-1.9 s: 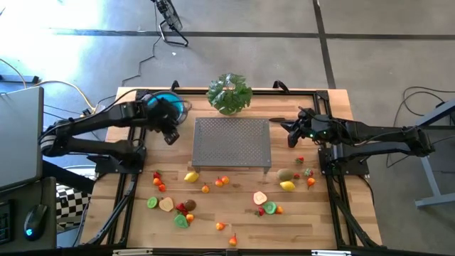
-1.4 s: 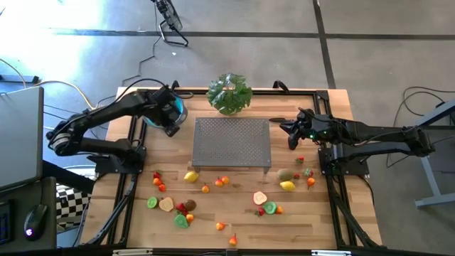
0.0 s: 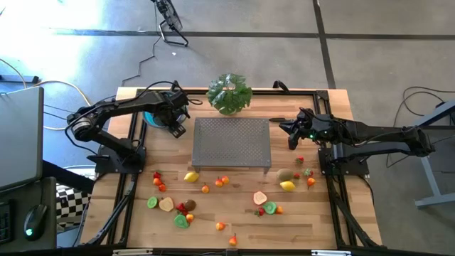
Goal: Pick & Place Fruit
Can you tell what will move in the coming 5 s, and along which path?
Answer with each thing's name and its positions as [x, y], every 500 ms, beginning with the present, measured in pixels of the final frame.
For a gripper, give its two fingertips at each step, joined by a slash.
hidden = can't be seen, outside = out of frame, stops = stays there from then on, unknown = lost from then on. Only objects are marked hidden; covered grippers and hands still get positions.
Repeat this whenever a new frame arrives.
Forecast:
blue and gray bowl: [163, 110] [161, 108] [162, 97] [166, 78] [172, 65] [188, 78] [200, 94] [208, 106] [215, 117] [219, 126] [217, 129]
robot's left gripper: [170, 125]/[174, 129] [171, 125]/[172, 125] [171, 115]/[171, 115] [173, 86]/[173, 86] [178, 84]/[178, 84] [193, 100]/[193, 101] [203, 119]/[203, 119] [214, 127]/[214, 128] [222, 138]/[222, 139] [221, 149]/[221, 149] [216, 151]/[216, 151]

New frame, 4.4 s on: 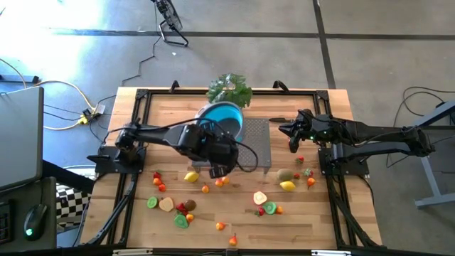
blue and gray bowl: [220, 125] [217, 128] [215, 132] [216, 133] stops
robot's left gripper: [221, 147]/[221, 148] [216, 151]/[216, 151] [216, 153]/[216, 154] [219, 153]/[219, 155] [218, 153]/[219, 160] [224, 145]/[225, 154] [214, 137]/[214, 138] [231, 164]/[231, 164] [246, 189]/[246, 189] [242, 188]/[242, 188] [212, 174]/[212, 174]

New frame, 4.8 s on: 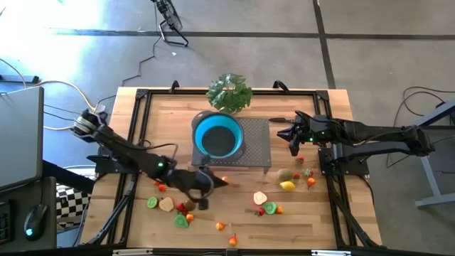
robot's left gripper: [225, 183]/[225, 183] [197, 165]/[197, 165] [185, 174]/[185, 174] [184, 159]/[184, 159] [181, 138]/[181, 138] [190, 142]/[190, 142] [199, 150]/[199, 150] [207, 152]/[207, 152] [212, 150]/[212, 150] [200, 150]/[200, 150] [190, 143]/[190, 143]
robot's right gripper: [277, 134]/[277, 133] [271, 134]/[271, 133] [267, 134]/[267, 133] [265, 132]/[266, 131] [265, 131]/[266, 130] [265, 132]/[265, 131] [265, 132]/[266, 131] [265, 132]/[266, 131] [265, 132]/[266, 131] [266, 132]/[266, 131] [271, 119]/[271, 119]

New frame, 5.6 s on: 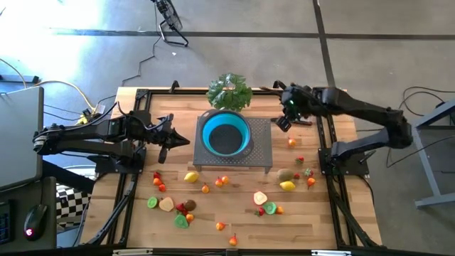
robot's right gripper: [283, 110]/[283, 110] [289, 108]/[289, 108] [291, 110]/[291, 110] [293, 113]/[293, 113] [297, 123]/[300, 115] [298, 125]/[301, 118] [297, 126]/[299, 119] [295, 125]/[298, 118] [295, 124]/[297, 120] [296, 126]/[297, 124] [298, 120]/[299, 119]

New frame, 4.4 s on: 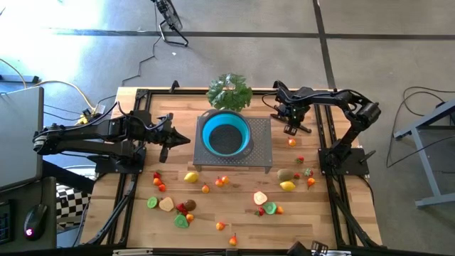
black knife: [291, 123] [293, 119] [296, 110] [287, 111] [276, 119] [266, 129] [261, 136] stops
robot's right gripper: [294, 126]/[295, 124] [298, 122]/[298, 121] [297, 112]/[298, 111] [287, 114]/[288, 113] [274, 125]/[275, 124] [266, 137]/[267, 136] [261, 140]/[263, 140] [261, 141]/[262, 141] [260, 142]/[262, 141] [256, 141]/[260, 140] [265, 130]/[266, 130]

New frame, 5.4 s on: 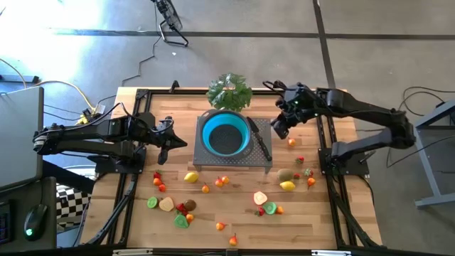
robot's right gripper: [271, 124]/[271, 124] [274, 124]/[274, 124] [279, 124]/[279, 124] [282, 118]/[282, 118] stops

